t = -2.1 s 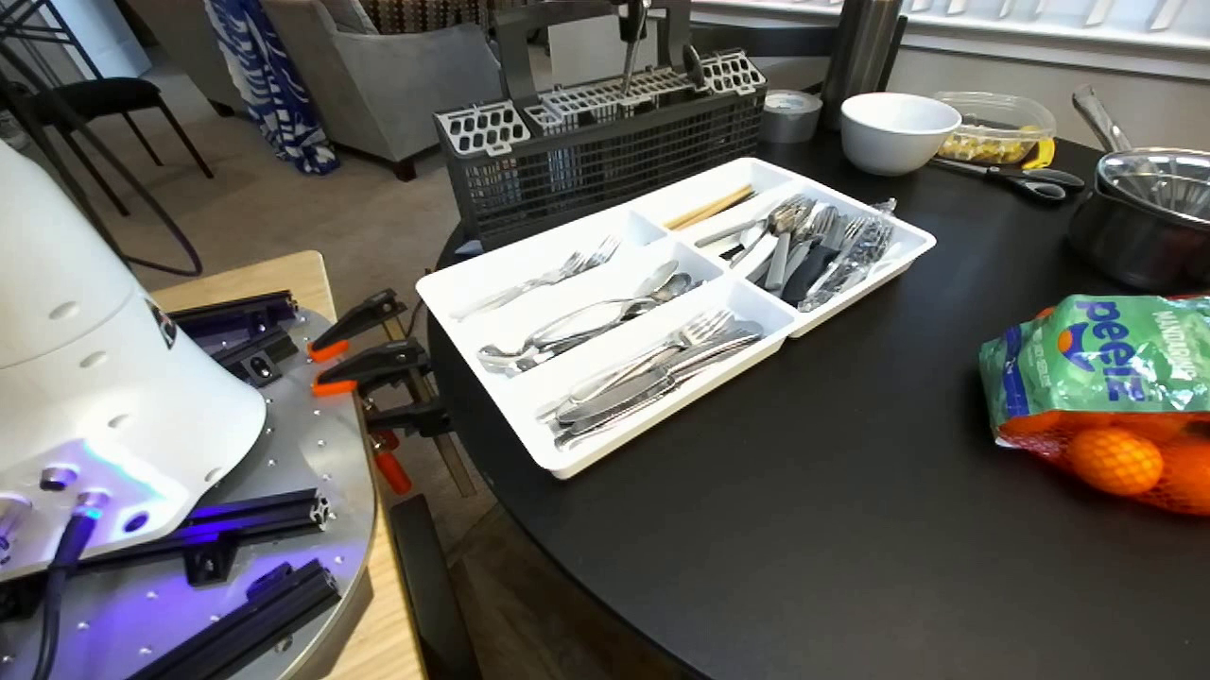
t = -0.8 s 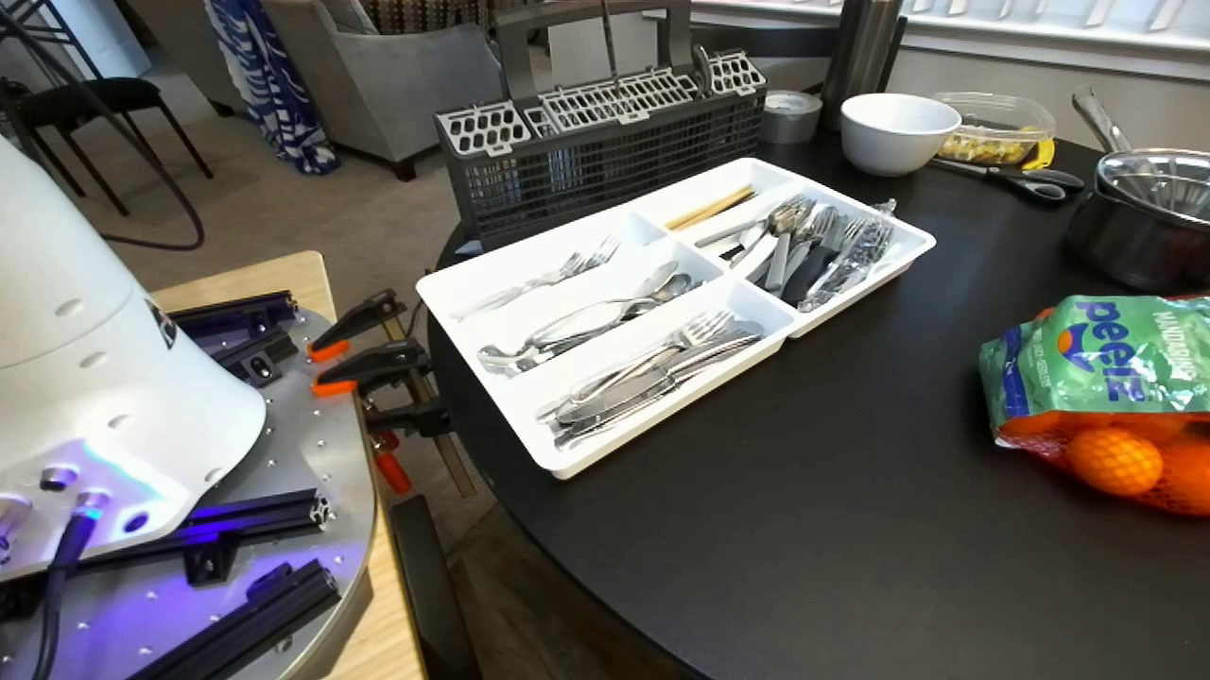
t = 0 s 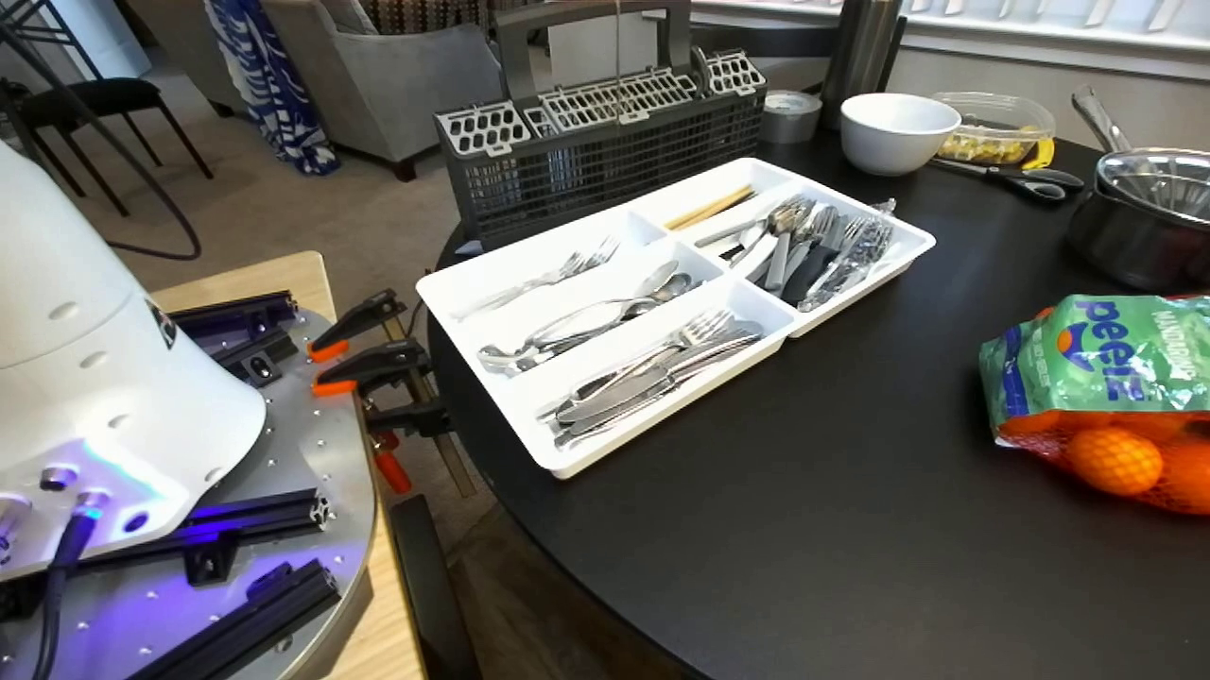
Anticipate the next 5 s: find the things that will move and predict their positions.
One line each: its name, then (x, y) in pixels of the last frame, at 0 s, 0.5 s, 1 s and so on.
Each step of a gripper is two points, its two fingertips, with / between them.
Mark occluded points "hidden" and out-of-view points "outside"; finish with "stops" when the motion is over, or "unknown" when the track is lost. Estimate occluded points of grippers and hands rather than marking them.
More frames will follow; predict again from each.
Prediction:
silver table knife: (618, 15) (635, 82) (651, 148) (678, 200) (728, 223) (693, 250) (660, 264) (637, 302) (626, 374) stops
gripper: outside (682, 19)/(672, 17) (666, 75)/(657, 71) (723, 136)/(713, 133) (749, 190)/(739, 187) (729, 193)/(720, 190) (697, 208)/(688, 204) (687, 223)/(679, 219) (740, 213)/(687, 187) (804, 144)/(703, 119) outside/(619, 6)

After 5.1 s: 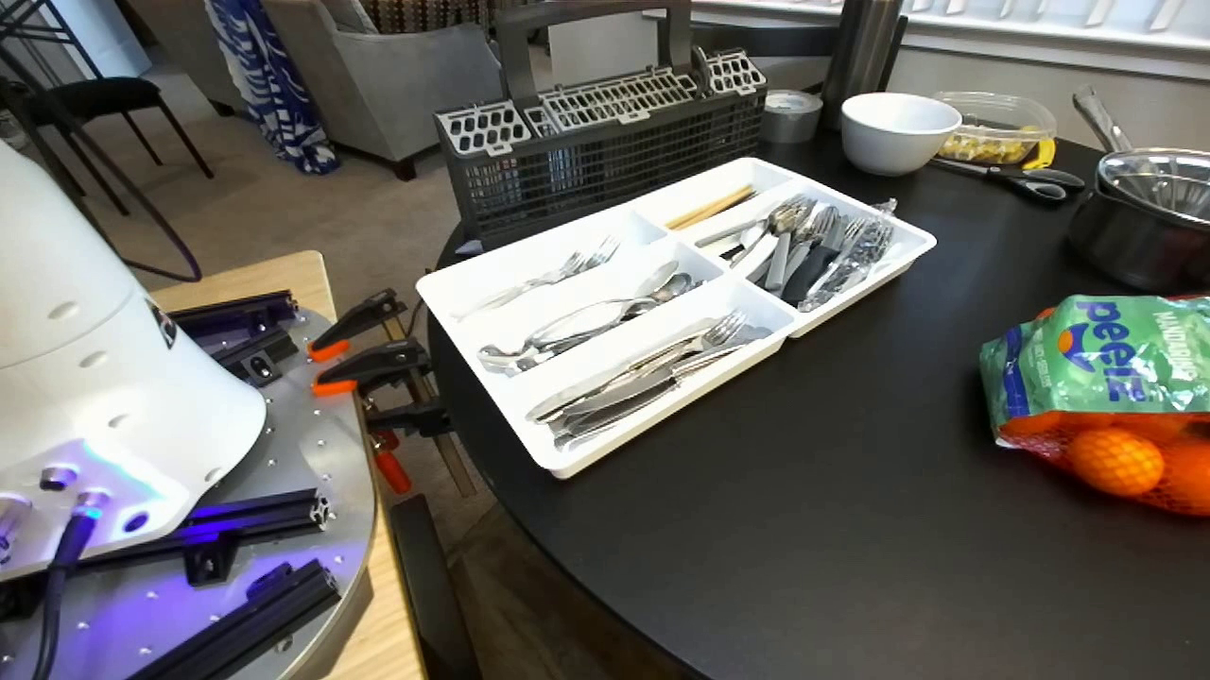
gripper: outside outside outside outside (725, 4)/(657, 34) (727, 39)/(668, 69) (732, 43)/(677, 73) (717, 65)/(683, 84) (707, 66)/(697, 72) (708, 62)/(704, 64) (714, 53)/(710, 55)

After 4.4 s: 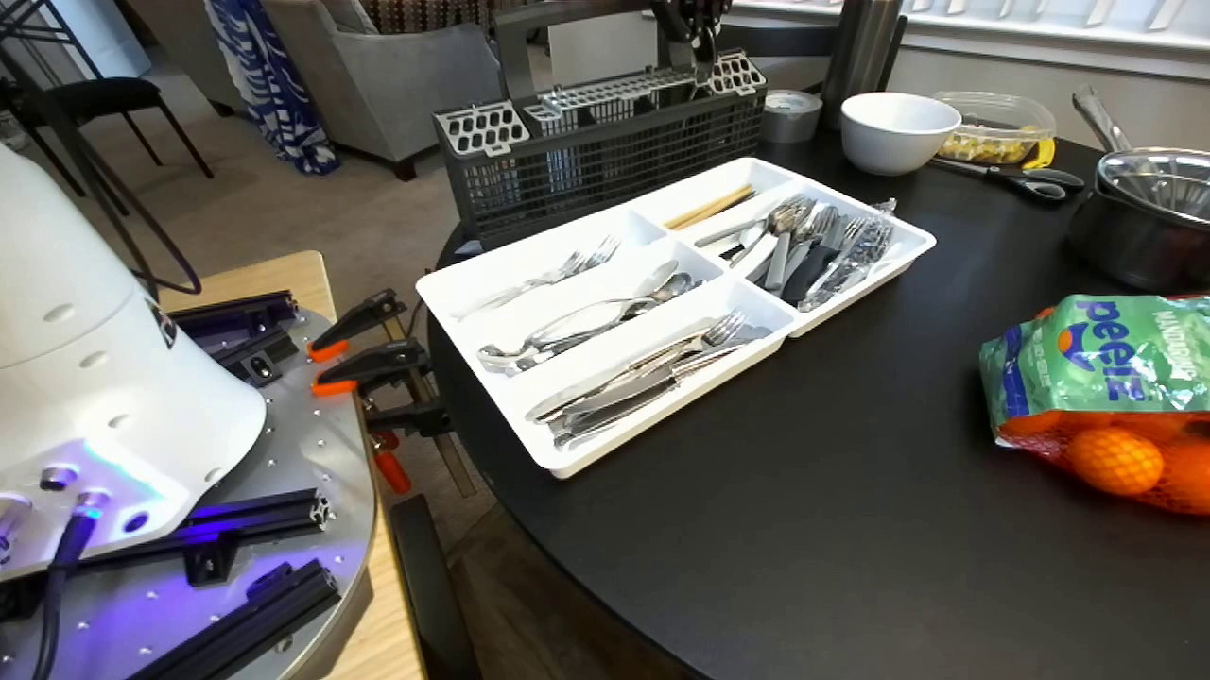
silver spoon: (696, 106) (696, 99) (696, 93) (696, 82) (698, 62) (700, 42) (688, 51) (658, 95) (648, 106) (637, 117) (622, 137)
gripper: (708, 62)/(704, 64) (711, 58)/(707, 61) (710, 38)/(707, 41) outside/(707, 2) outside outside outside (677, 36)/(669, 37) (672, 58)/(664, 59) (666, 60)/(658, 61) (644, 89)/(637, 90)

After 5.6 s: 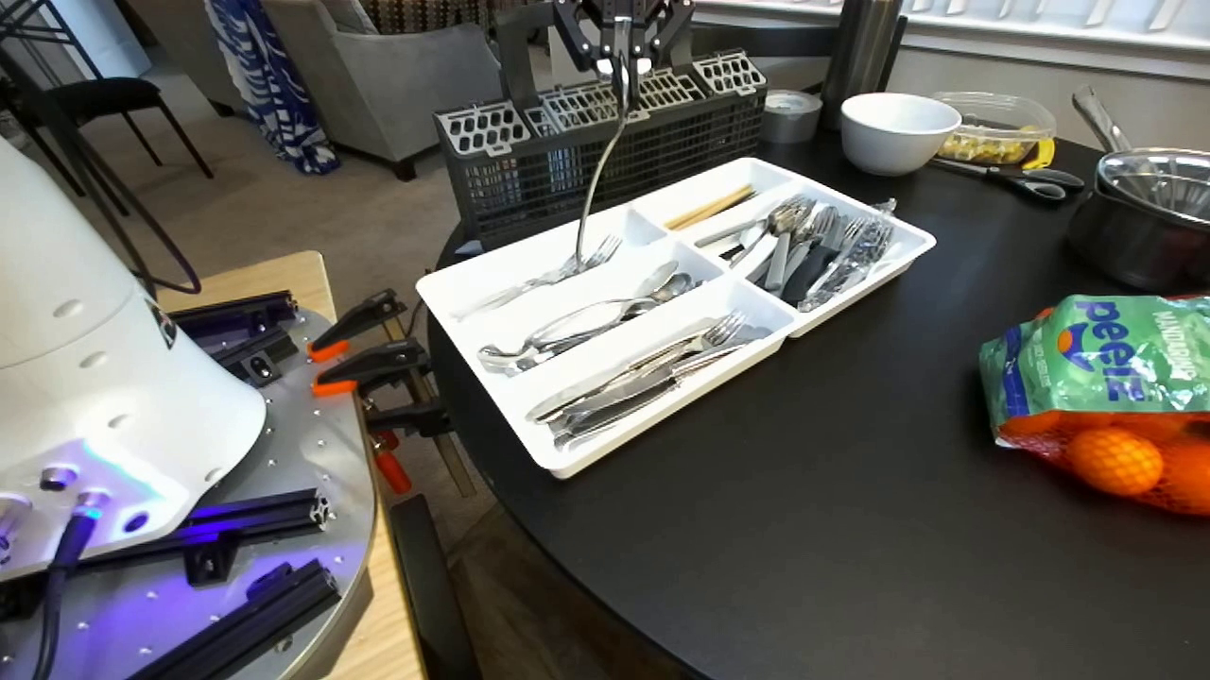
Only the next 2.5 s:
silver spoon: (605, 159) (601, 208) (598, 258) (592, 298) (591, 317) (592, 317)
gripper: (633, 104)/(626, 104) (652, 172)/(644, 172) (637, 221)/(630, 219) (637, 238)/(616, 233) (661, 237)/(596, 224) (681, 224)/(591, 208)

